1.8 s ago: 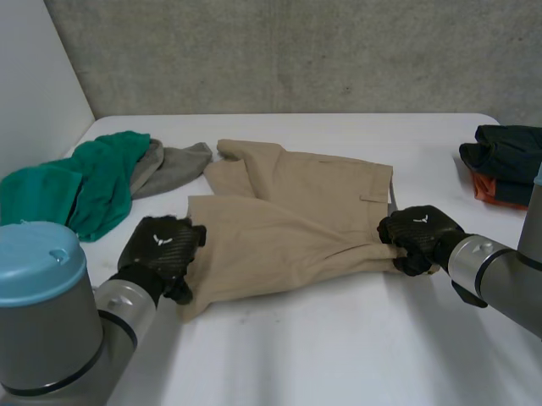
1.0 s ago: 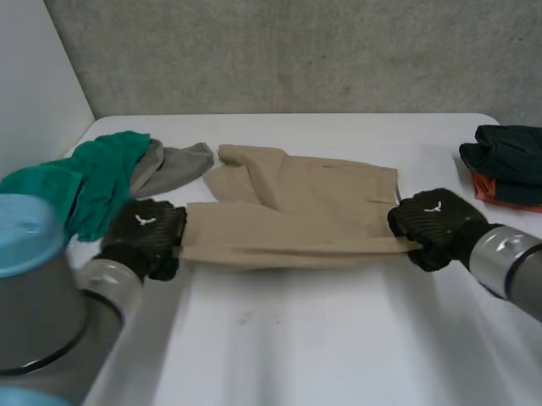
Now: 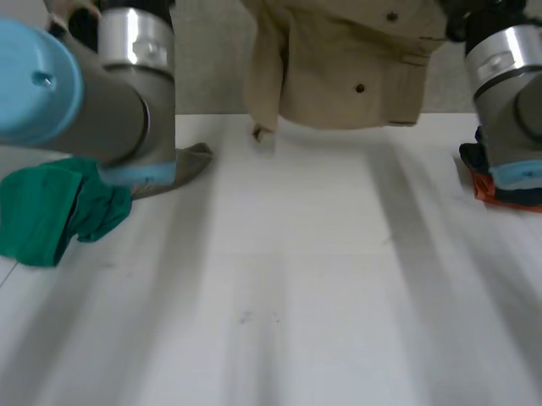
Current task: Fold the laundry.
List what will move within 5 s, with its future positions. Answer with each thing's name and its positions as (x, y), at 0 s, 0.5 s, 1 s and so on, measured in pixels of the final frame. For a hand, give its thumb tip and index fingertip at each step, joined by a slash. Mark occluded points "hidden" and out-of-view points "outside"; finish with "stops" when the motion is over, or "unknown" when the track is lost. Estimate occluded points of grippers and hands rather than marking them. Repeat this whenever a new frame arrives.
tan shorts: (335, 51) (300, 197) (296, 275) (293, 277) (290, 279) (287, 280) (284, 276) (281, 270) (284, 264) (286, 261) (294, 257)
left robot hand: outside (210, 242)/(219, 216) (186, 354)/(199, 329) (194, 307)/(212, 275) (202, 260)/(224, 222) (207, 221)/(232, 179) (203, 213)/(219, 184) (185, 222)/(199, 183) (198, 340)/(213, 276) (217, 371)/(233, 319) (231, 373)/(248, 332)
right robot hand: (451, 34)/(442, 4) (389, 221)/(369, 196) (419, 325)/(392, 309) (417, 322)/(391, 304) (415, 319)/(390, 299) (413, 317)/(388, 295) (413, 314)/(387, 293) (407, 297)/(385, 275) (400, 271)/(385, 247) (403, 268)/(390, 243) (410, 264)/(397, 239)

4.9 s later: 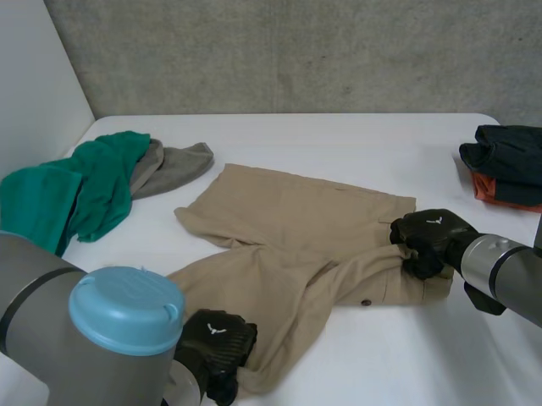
tan shorts: (288, 258) (317, 254) (328, 242) (318, 229) (324, 231) (359, 239) (350, 242) (331, 245) (312, 247) (308, 244) (305, 242)
left robot hand: (231, 396)/(249, 353) (232, 283)/(246, 250) (240, 199)/(249, 168) (249, 189)/(258, 141) (234, 246)/(252, 165) (232, 251)/(249, 164) (243, 257)/(259, 176) (258, 264)/(272, 191) (273, 271)/(285, 206) (280, 259)/(309, 184) (287, 248)/(333, 162)
right robot hand: (406, 266)/(395, 240) (423, 256)/(405, 232) (423, 230)/(402, 201) (422, 206)/(403, 155) (443, 281)/(416, 219) (482, 241)/(457, 206) (450, 243)/(428, 205) (401, 256)/(381, 207) (351, 268)/(335, 208) (346, 271)/(327, 216) (340, 274)/(319, 224)

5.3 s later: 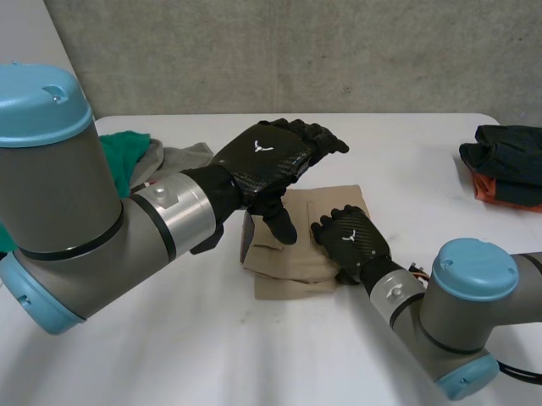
tan shorts: (303, 240) (340, 178) (447, 71) (517, 115) (523, 143) stops
left robot hand: (290, 241)/(346, 150) (284, 223)/(334, 128) (279, 202)/(324, 105) (279, 212)/(323, 117) (279, 212)/(324, 116) (187, 208)/(219, 131) (71, 205)/(86, 155) (75, 195)/(89, 170) (78, 193)/(93, 166) (81, 192)/(96, 162) (93, 192)/(107, 166)
right robot hand: (337, 276)/(314, 228) (369, 184)/(352, 145) (482, 74)/(476, 47) outside outside outside (382, 269)/(341, 193) (400, 271)/(361, 199) (406, 267)/(369, 193) (411, 262)/(378, 187) (412, 261)/(379, 185)

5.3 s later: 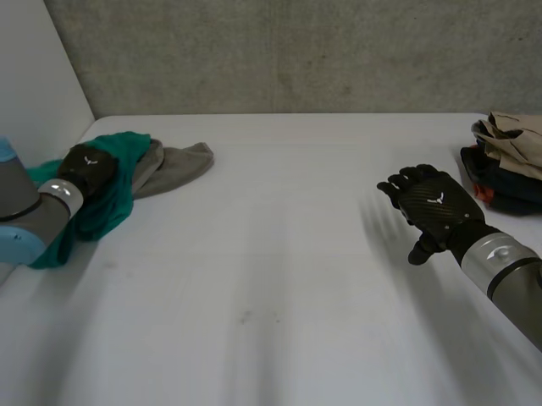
green towel: (81, 197) (130, 200) (182, 227) (199, 236) (230, 249) (262, 262) (281, 269) (291, 264) (299, 231) (347, 129) (412, 12)
left robot hand: (103, 193)/(115, 169) (170, 164)/(187, 112) (178, 211)/(201, 143) (118, 230)/(140, 177) (141, 248)/(160, 186) (163, 266)/(179, 195) (190, 307)/(212, 230) (221, 328)/(243, 273) (192, 258)/(204, 224) outside outside
right robot hand: (412, 261)/(379, 185) (420, 254)/(389, 179) (421, 254)/(391, 179) (416, 261)/(387, 186) (406, 273)/(380, 200) (396, 286)/(373, 213) (370, 281)/(356, 231) (362, 246)/(353, 216) (405, 214)/(386, 184) (431, 133)/(413, 105) (435, 34)/(427, 11)

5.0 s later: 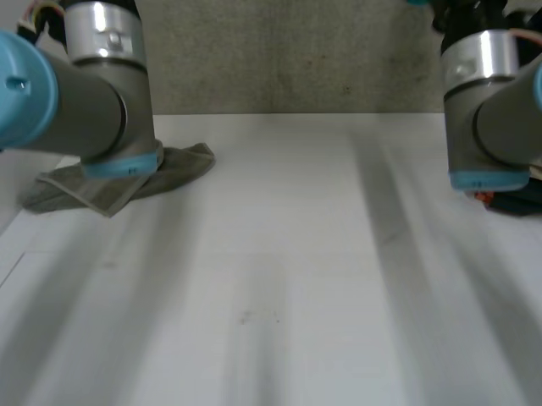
green towel: (417, 2) (308, 197) (285, 193) (270, 205) (264, 201) (266, 192) (312, 145) (315, 77) (308, 132) (301, 188) (301, 189)
left robot hand: outside (163, 175)/(171, 146) (128, 142)/(135, 105) (125, 141)/(132, 101) (121, 135)/(127, 96) (108, 135)/(115, 96) (113, 167)/(124, 134) outside outside (123, 176)/(128, 149) (125, 180)/(130, 152)
right robot hand: (438, 25)/(430, 3) (387, 200)/(366, 164) (411, 219)/(391, 153) (401, 295)/(383, 257) (368, 278)/(352, 249) (408, 208)/(391, 179) (469, 171)/(443, 141) outside outside (426, 245)/(412, 205) (422, 242)/(411, 211)

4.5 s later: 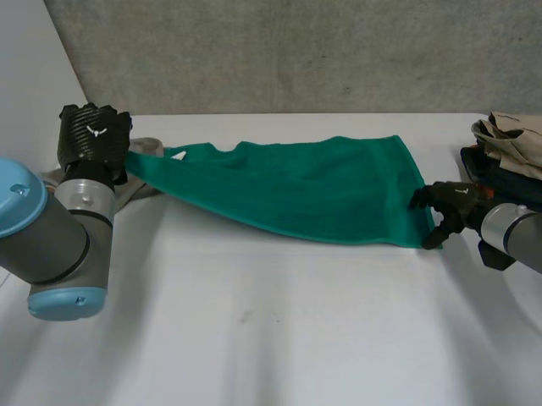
green towel: (301, 188) (301, 189) (296, 188) (311, 216) (343, 262) (336, 258) (330, 254) (348, 254) (358, 256) (316, 265) (310, 268)
left robot hand: (123, 176)/(128, 149) (125, 180)/(130, 152) (126, 192)/(132, 163) (141, 208)/(149, 179) (167, 224)/(177, 196) (174, 229)/(186, 192) (181, 234)/(195, 188) (181, 236)/(196, 182) (169, 232)/(184, 166) (188, 226)/(207, 152) (195, 229)/(213, 149)
right robot hand: (426, 245)/(412, 205) (422, 242)/(411, 211) (434, 220)/(422, 195) (465, 221)/(448, 198) (503, 246)/(479, 223) (502, 261)/(480, 236) (500, 277)/(481, 249) (501, 268)/(482, 238) (389, 209)/(357, 171) (335, 252)/(285, 194) (322, 257)/(273, 193)

